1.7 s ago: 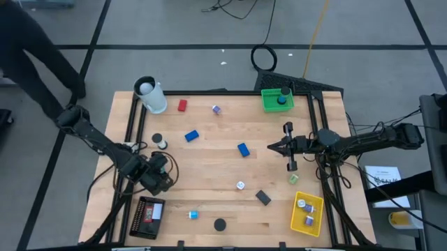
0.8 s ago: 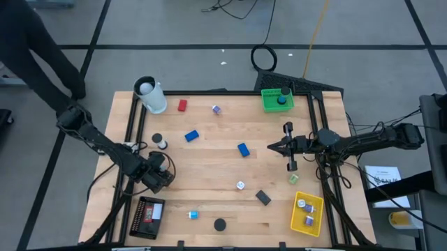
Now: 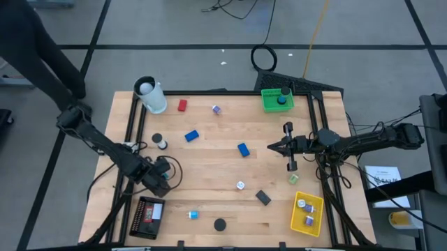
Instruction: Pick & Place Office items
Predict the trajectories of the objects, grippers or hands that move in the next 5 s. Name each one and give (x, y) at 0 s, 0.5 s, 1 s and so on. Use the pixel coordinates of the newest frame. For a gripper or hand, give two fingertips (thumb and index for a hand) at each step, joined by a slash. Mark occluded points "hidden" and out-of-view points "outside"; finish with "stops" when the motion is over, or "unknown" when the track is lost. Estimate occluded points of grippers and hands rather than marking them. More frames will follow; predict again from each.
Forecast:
small teal box: (163, 175) (153, 195) (139, 215) hidden hidden (156, 210) (156, 211) hidden (152, 212) (151, 214) (150, 215)
robot's left gripper: (163, 178)/(164, 179) (158, 197)/(159, 199) (144, 213)/(146, 215) (145, 211)/(147, 212) (144, 208)/(151, 213) (152, 212)/(155, 215) (154, 213)/(154, 214) (158, 210)/(158, 210) (149, 207)/(149, 207) (159, 206)/(159, 206) (201, 190)/(201, 190)

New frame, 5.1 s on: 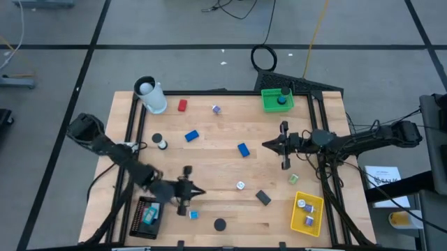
robot's left gripper: (206, 193)/(206, 193) (212, 161)/(212, 161) (208, 162)/(208, 162) stops
robot's right gripper: (263, 144)/(263, 144) (255, 133)/(255, 133) (248, 147)/(249, 146) (272, 169)/(274, 164) (289, 176)/(297, 168) (290, 181)/(299, 172) (291, 181)/(297, 174) (293, 182)/(297, 176) (297, 206)/(301, 199) (303, 218)/(307, 211) (301, 220)/(304, 212)

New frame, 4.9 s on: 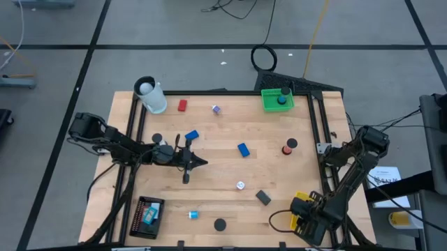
red stamp with black top: (289, 146) (289, 146) (289, 146) (289, 146) (289, 146) hidden hidden hidden (289, 147) (288, 148) (283, 154)
robot's left gripper: (208, 163)/(208, 163) (208, 163)/(208, 163) (211, 160)/(211, 160) (210, 161)/(210, 162) (211, 154)/(211, 154) (211, 156)/(211, 156) (213, 148)/(213, 148) (212, 152)/(212, 153) stops
robot's right gripper: (301, 220)/(304, 213) (305, 218)/(309, 210) (284, 192)/(285, 190) (256, 166)/(256, 166) (243, 159)/(243, 159) (254, 144)/(255, 143) (256, 139)/(257, 134) (284, 135)/(285, 134) (292, 145)/(298, 139) (288, 148)/(297, 138) (288, 150)/(297, 141)

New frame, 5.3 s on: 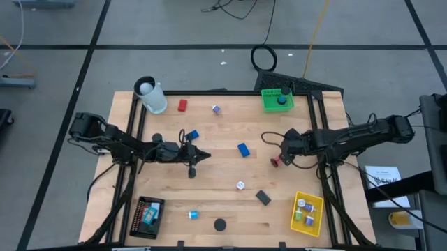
red stamp with black top: (280, 159) (277, 161) hidden hidden hidden hidden hidden (261, 132) (258, 132) (255, 130) (253, 130)
robot's right gripper: (285, 152)/(294, 144) (284, 157)/(295, 153) (277, 153)/(288, 149) (271, 143)/(278, 132) (272, 156)/(272, 143) (269, 155)/(270, 146) (250, 138)/(253, 131) (258, 132)/(262, 127) (249, 129)/(252, 124) stops

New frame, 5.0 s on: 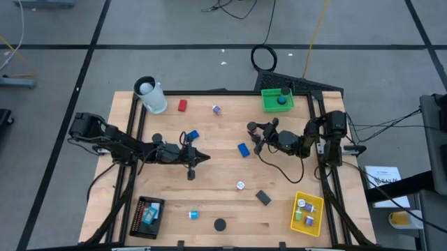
red stamp with black top: (253, 130) (244, 130) (244, 130) (244, 130) (243, 128) (240, 122) (236, 125) (231, 128) (229, 129) stops
robot's left gripper: (210, 157)/(211, 158) (210, 157)/(210, 158) (210, 157)/(211, 158) (210, 157)/(211, 158) (210, 157)/(210, 158) (210, 159)/(210, 160) (210, 158)/(210, 159) (210, 159)/(210, 160) (210, 153)/(210, 154) (216, 124)/(217, 125) (227, 130)/(227, 130)
robot's right gripper: (248, 131)/(253, 124) (250, 133)/(254, 127) (244, 125)/(253, 120) (236, 124)/(246, 119) (235, 121)/(242, 117) (235, 117)/(241, 112) (228, 124)/(233, 118) (225, 126)/(230, 119) (224, 128)/(229, 120) stops

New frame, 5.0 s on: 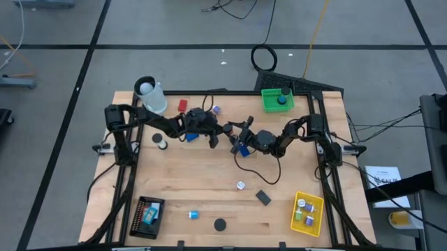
red stamp with black top: (228, 131) (233, 133) (234, 135) (235, 137) (235, 137) (235, 137) (235, 137) (236, 135) (239, 130) hidden hidden
human hand: outside outside outside outside outside outside outside outside outside (40, 182)/(47, 187) (67, 128)/(72, 135)
robot's left gripper: (227, 130)/(227, 130) (227, 129)/(227, 130) (227, 129)/(227, 130) (211, 130)/(212, 131) (206, 135)/(206, 136) stops
robot's right gripper: (223, 130)/(228, 122) (223, 131)/(228, 122) (223, 132)/(229, 122) (224, 128)/(230, 117) (236, 132)/(240, 124) (232, 138)/(237, 124) (232, 139)/(237, 126) (229, 139)/(232, 129) (238, 117)/(243, 110) (259, 88)/(266, 85) (263, 86)/(271, 83)

